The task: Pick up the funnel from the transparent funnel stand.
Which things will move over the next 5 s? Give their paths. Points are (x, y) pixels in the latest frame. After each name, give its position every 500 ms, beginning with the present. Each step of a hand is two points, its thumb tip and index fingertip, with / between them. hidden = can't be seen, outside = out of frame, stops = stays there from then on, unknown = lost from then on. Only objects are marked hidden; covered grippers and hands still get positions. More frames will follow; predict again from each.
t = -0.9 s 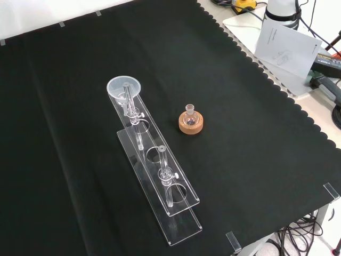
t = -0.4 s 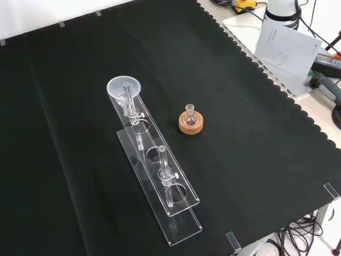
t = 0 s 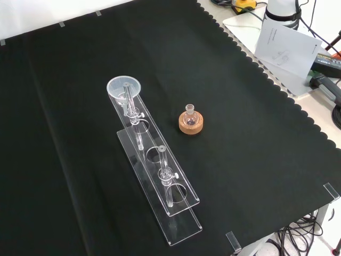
white five-fingered robot hand: outside outside (156, 2)/(111, 0) (156, 25)/(110, 18) (157, 43)/(109, 35) (157, 58)/(107, 51) (155, 74)/(104, 67) (154, 83)/(103, 78) (154, 89)/(102, 86) (154, 95)/(101, 93) (152, 97)/(100, 96)

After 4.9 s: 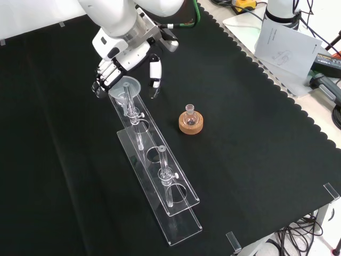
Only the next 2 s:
translucent plastic funnel: (124, 92) (125, 91) (126, 85) (126, 70) (131, 55)
white five-fingered robot hand: (153, 97)/(101, 96) (149, 99)/(100, 98) (147, 92)/(101, 88) (145, 78)/(101, 68) (151, 64)/(106, 52)

